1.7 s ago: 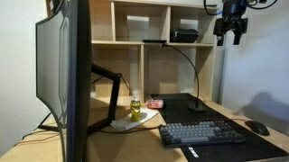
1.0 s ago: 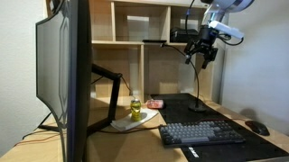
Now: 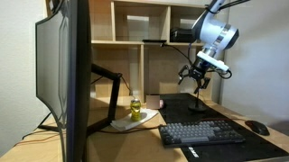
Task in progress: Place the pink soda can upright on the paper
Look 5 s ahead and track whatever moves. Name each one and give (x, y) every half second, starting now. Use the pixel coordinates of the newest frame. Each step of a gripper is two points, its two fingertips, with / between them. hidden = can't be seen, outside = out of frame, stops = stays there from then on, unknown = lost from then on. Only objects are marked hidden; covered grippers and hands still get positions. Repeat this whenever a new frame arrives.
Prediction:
gripper: (194, 93)/(180, 85) (191, 99)/(176, 89) (184, 104)/(170, 95) (179, 104)/(166, 96) (172, 101)/(162, 93) (166, 101)/(161, 94) (165, 101)/(162, 95) (163, 101)/(164, 96) (162, 99)/(164, 95) (163, 99)/(164, 95) (164, 100)/(166, 97)

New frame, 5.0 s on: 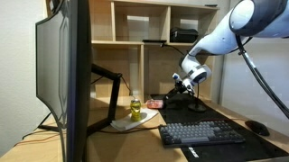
pink soda can: (155, 104) (154, 104) (154, 104) (153, 104) (153, 104) (152, 104) (153, 104) (157, 101) (160, 99) (159, 98) (156, 99)
gripper: (164, 100)/(166, 97) (169, 103)/(170, 100) (165, 105)/(166, 101) (159, 108)/(161, 102) (158, 108)/(160, 101) (157, 108)/(156, 100) (158, 110)/(156, 104) (164, 105)/(162, 100) (167, 100)/(165, 96) (169, 99)/(166, 95) (165, 100)/(162, 98)

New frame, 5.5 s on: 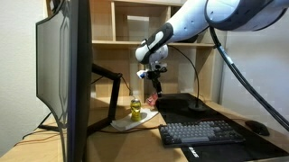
pink soda can: (153, 99) (153, 101) (152, 101) (154, 103) (153, 103) (152, 102) (155, 103) (158, 102) (158, 102) (159, 100) (156, 99)
gripper: (160, 97)/(157, 94) (159, 98)/(158, 95) (158, 97)/(157, 94) (159, 100)/(160, 97) (158, 99)/(159, 96) (156, 97)/(158, 95) (156, 99)/(159, 97) (159, 101)/(164, 100) (157, 99)/(162, 98) (160, 98)/(166, 97) (154, 98)/(162, 97)

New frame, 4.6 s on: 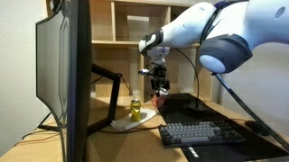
pink soda can: (159, 99) (156, 99) (161, 101) (161, 99) (164, 102) (165, 114) (160, 114) (158, 113) (160, 115) (157, 127) (159, 135)
gripper: (159, 97)/(166, 97) (154, 98)/(162, 98) (161, 100)/(169, 99) (160, 95)/(168, 97) (162, 98)/(170, 100) (162, 111)/(172, 112) (159, 112)/(169, 113) (154, 108)/(164, 109) (158, 107)/(169, 110) (153, 122)/(165, 125) (159, 132)/(170, 131)

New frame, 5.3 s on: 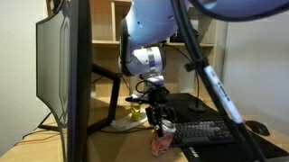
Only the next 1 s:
pink soda can: (163, 138) (150, 134) (157, 130)
gripper: (163, 136)/(173, 133) (149, 134)/(160, 132) (155, 129)/(166, 127)

